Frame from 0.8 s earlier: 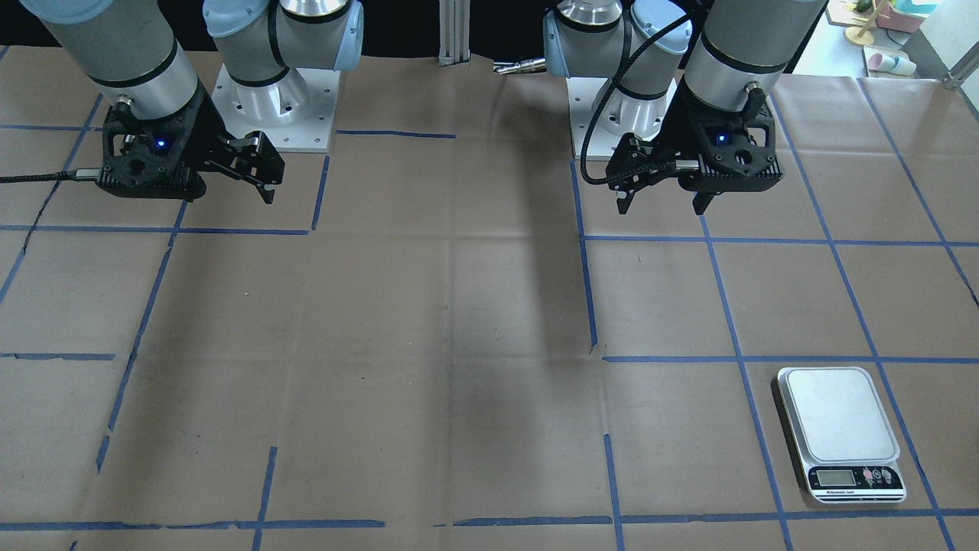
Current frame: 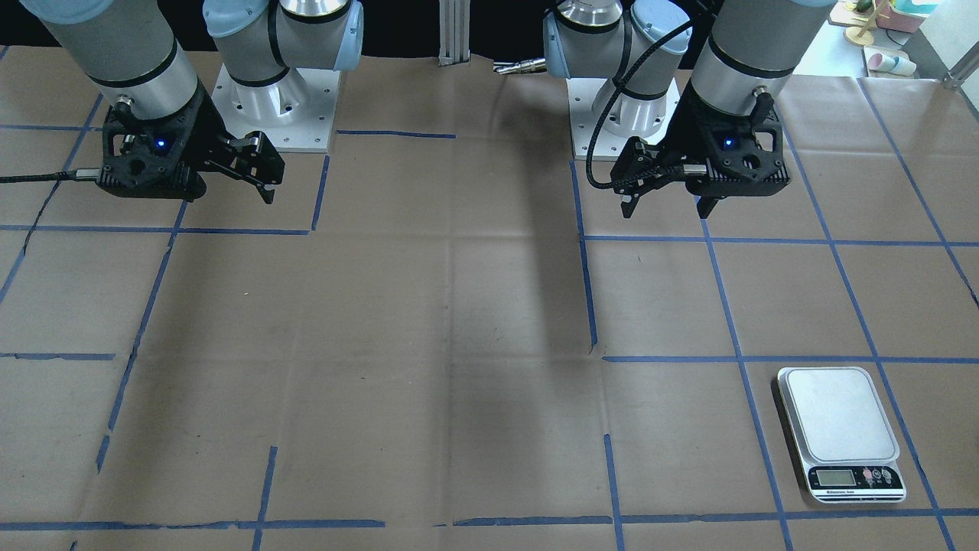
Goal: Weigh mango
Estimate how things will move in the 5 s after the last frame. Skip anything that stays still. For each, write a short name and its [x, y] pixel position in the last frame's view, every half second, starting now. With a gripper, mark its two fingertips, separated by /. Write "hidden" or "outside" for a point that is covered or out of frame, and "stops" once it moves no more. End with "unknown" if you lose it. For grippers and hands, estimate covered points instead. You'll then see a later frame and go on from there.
robot's left gripper: [699, 216]/[630, 215] [798, 251]/[732, 252] outside/[923, 332] outside outside outside outside outside outside outside outside/[968, 425]

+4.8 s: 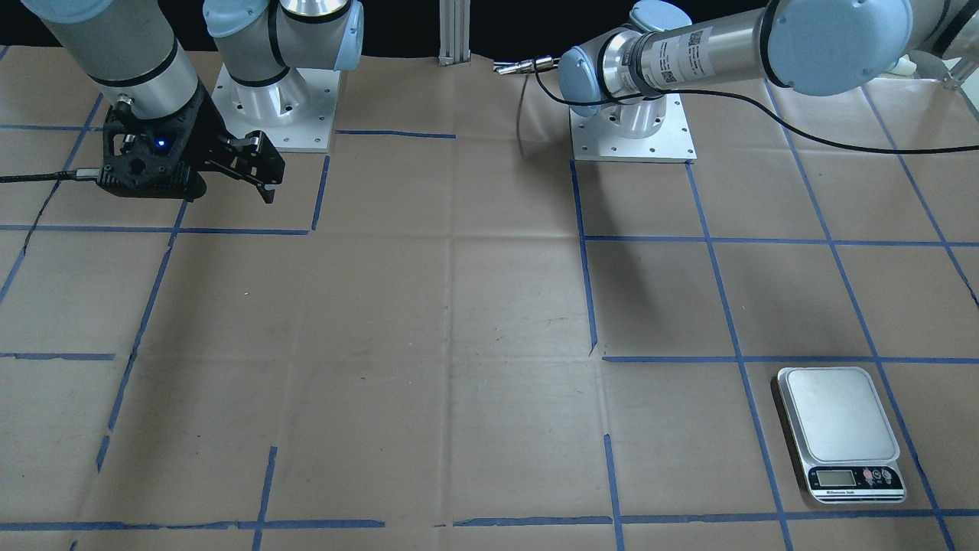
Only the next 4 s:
robot's left gripper: outside [936, 407]/[900, 412] [874, 417]/[838, 422] [877, 419]/[835, 426] [931, 383]/[873, 394] [866, 299]/[804, 314] [751, 239]/[683, 247] [706, 232]/[636, 237] [700, 234]/[630, 237]

